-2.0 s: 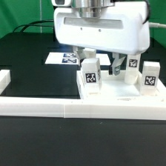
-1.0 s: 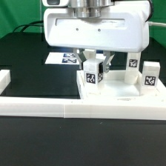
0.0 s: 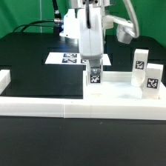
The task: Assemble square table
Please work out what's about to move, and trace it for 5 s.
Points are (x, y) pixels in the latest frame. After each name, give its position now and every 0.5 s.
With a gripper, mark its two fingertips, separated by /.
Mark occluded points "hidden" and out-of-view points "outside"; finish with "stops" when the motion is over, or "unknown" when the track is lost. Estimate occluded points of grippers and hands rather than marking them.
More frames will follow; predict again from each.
gripper: (96, 69)/(96, 73) (98, 69)/(97, 76) (94, 69)/(110, 76) (86, 70)/(116, 73) (85, 73)/(110, 74) (91, 73)/(104, 75) (95, 73)/(99, 77) (97, 73)/(96, 77) (90, 72)/(106, 78) (83, 73)/(111, 76) (82, 75)/(112, 76)

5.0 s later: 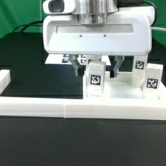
gripper: (82, 75)/(112, 76) (90, 75)/(103, 77) (94, 74)/(97, 78) (96, 73)/(97, 79) (86, 75)/(106, 81) (83, 76)/(115, 78) (87, 77)/(106, 78) (89, 77)/(102, 79) (97, 76)/(100, 81) (100, 77)/(98, 81) (98, 76)/(98, 82)

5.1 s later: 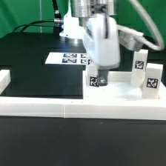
gripper: (97, 75)/(101, 82) (92, 75)/(110, 82) (89, 76)/(121, 80) (91, 76)/(104, 79) (93, 75)/(100, 79) (98, 75)/(96, 80) (99, 75)/(93, 79) (99, 75)/(90, 79) (100, 72)/(90, 80) (96, 71)/(99, 81) (81, 74)/(105, 82)

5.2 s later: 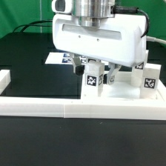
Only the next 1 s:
white table leg: (94, 80) (91, 79) (90, 78)
gripper: (81, 75)/(105, 82) (84, 75)/(96, 80) (83, 75)/(93, 80)

